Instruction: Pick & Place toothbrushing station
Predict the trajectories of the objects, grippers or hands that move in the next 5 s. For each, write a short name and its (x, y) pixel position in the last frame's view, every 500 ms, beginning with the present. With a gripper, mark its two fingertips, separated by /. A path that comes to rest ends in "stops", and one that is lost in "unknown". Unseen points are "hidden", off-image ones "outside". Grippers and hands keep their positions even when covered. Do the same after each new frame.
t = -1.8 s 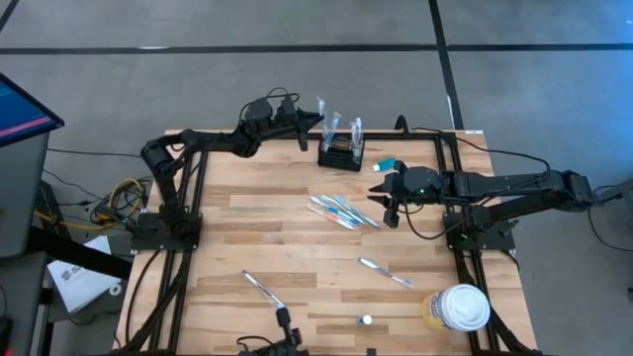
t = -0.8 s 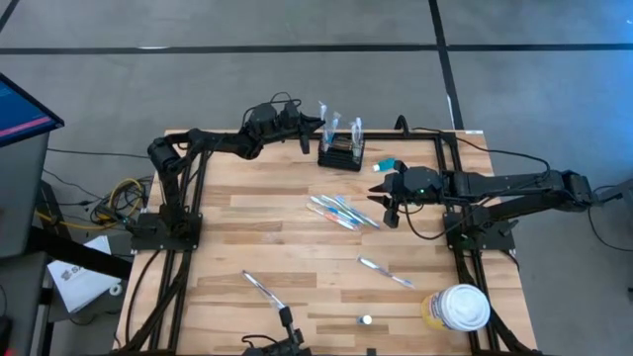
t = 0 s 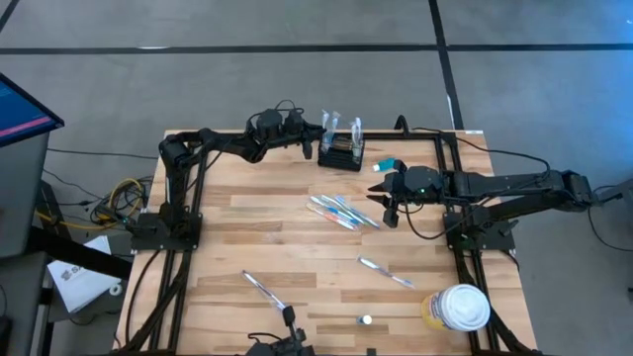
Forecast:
wrapped orange toothbrush: (332, 218) (332, 218) (332, 218) (332, 218) (332, 218) (332, 218) (332, 218) (332, 218) (332, 218) (332, 218) (322, 237)
wrapped bright blue toothbrush: (334, 211) (334, 211) (334, 211) (334, 211) (334, 211) (334, 211) (334, 211) (334, 211) (334, 211) (334, 211) (327, 222)
robot's left gripper: (326, 129)/(326, 130) (325, 127)/(326, 130) (325, 126)/(327, 132) (326, 127)/(328, 131) (321, 118)/(323, 123) (320, 146)/(321, 151) (320, 179)/(320, 185) (322, 188)/(321, 193) stops
robot's right gripper: (367, 196)/(368, 190) (366, 196)/(368, 191) (360, 199)/(361, 193) (360, 198)/(362, 193) (360, 198)/(362, 193) (362, 202)/(364, 197) (374, 218)/(376, 214) (377, 227)/(379, 223) (376, 226)/(378, 222) (376, 228)/(378, 224) (373, 218)/(373, 218)

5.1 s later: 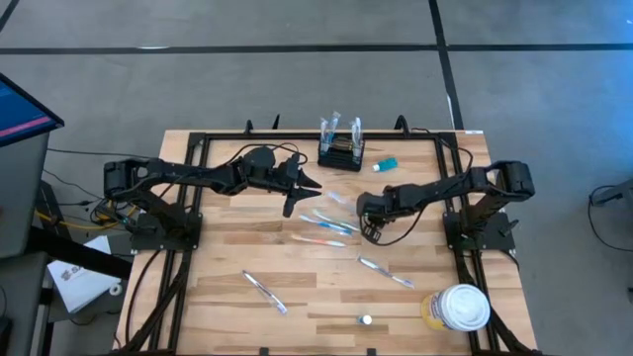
wrapped lavender toothbrush: (350, 207) (345, 189) (339, 183) (335, 178) stops
robot's left gripper: (322, 188)/(321, 193) (322, 187)/(321, 193) (325, 180)/(325, 186) (327, 179)/(326, 186) (327, 176)/(326, 183) (328, 173)/(327, 187) (331, 171)/(331, 186) (339, 172)/(339, 186) (343, 175)/(343, 189) (343, 184)/(343, 185) (342, 187)/(342, 188)
robot's right gripper: (372, 217)/(372, 216) (364, 202)/(364, 202) (355, 196)/(355, 196) (347, 191)/(347, 191) (344, 188)/(344, 188) stops

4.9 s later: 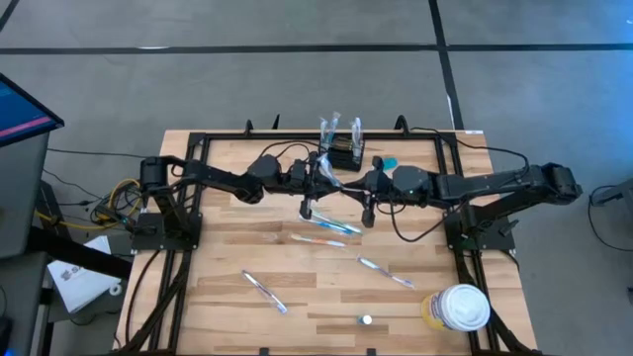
wrapped lavender toothbrush: (330, 175) (330, 180) (326, 183) (326, 184) (326, 184) (327, 184) (327, 184) (330, 174) (343, 157) (357, 138) (368, 132)
robot's left gripper: (343, 187)/(343, 188) (338, 192)/(338, 193) (333, 194)/(333, 196) (333, 196)/(333, 197) (333, 196)/(333, 197) (333, 196)/(333, 197) (333, 195)/(332, 198) (326, 185)/(326, 191) (315, 184)/(315, 190) stops
robot's right gripper: (341, 190)/(342, 187) (340, 187)/(340, 184) (336, 186)/(337, 182) (327, 186)/(328, 178) (322, 184)/(324, 173) (318, 181)/(319, 174) (319, 182)/(319, 181) (321, 171)/(321, 171) (339, 151)/(339, 150) (351, 133)/(351, 132) (362, 122)/(362, 122)

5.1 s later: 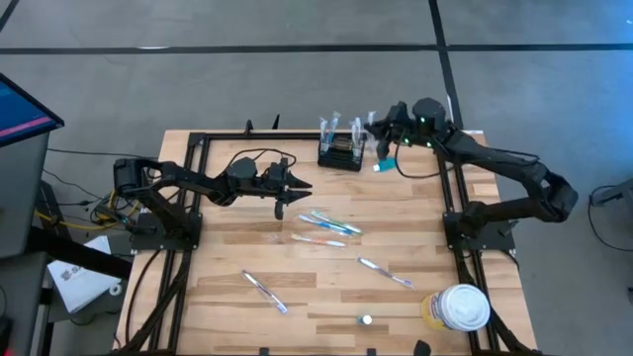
wrapped lavender toothbrush: (371, 132) (379, 132) (369, 127) (364, 126) (364, 127) (363, 128) (363, 128) (361, 131) (359, 133) stops
robot's right gripper: (363, 127)/(363, 127) (372, 125)/(373, 125) (361, 118)/(361, 118) (359, 118)/(360, 117) (358, 117)/(358, 117) (357, 117)/(357, 117) (358, 121)/(358, 120) (353, 124)/(353, 124) (351, 128)/(351, 128) (351, 133)/(351, 132) (352, 136)/(352, 136)

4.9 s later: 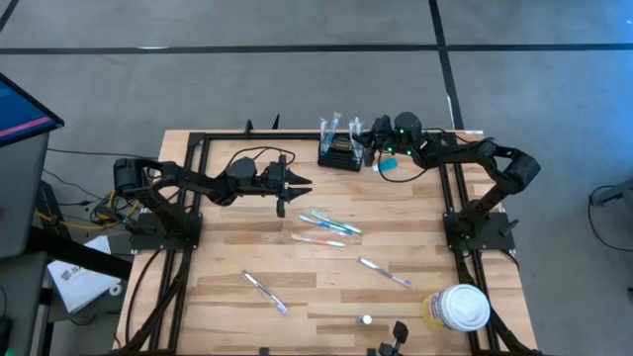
robot's right gripper: (352, 136)/(352, 136) (350, 136)/(350, 135) (350, 138)/(351, 136) (351, 136)/(352, 134) (352, 139)/(354, 135) (357, 142)/(361, 133) (362, 147)/(366, 139) (364, 164)/(367, 156) (373, 167)/(375, 160) (377, 166)/(380, 158) (375, 173)/(377, 161)

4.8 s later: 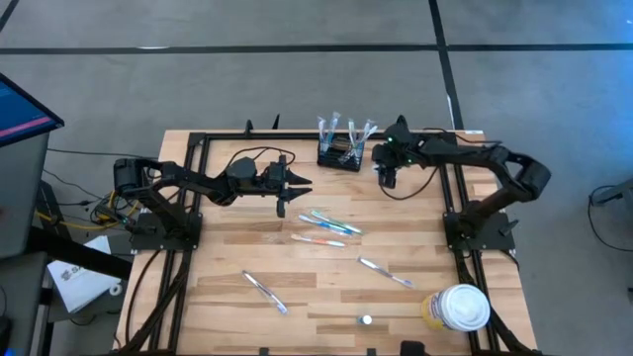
teal toothpaste tube with white cap: (386, 164) hidden hidden hidden hidden hidden (386, 168) (376, 166) (363, 166) (352, 169) (345, 173)
robot's left gripper: (312, 183)/(313, 189) (312, 183)/(313, 189) (312, 183)/(313, 189) (312, 183)/(312, 189) (312, 183)/(312, 190) (312, 184)/(312, 190) (312, 184)/(312, 190) (312, 184)/(312, 190) (315, 177)/(315, 183) (319, 172)/(319, 179) (323, 170)/(322, 178)
robot's right gripper: (374, 170)/(376, 159) (376, 174)/(378, 161) (375, 176)/(376, 164) (376, 174)/(376, 164) (376, 173)/(376, 167) (375, 172)/(375, 168) (375, 171)/(376, 167) (368, 168)/(369, 163) (353, 169)/(354, 164) (342, 171)/(342, 166) (338, 177)/(337, 172)

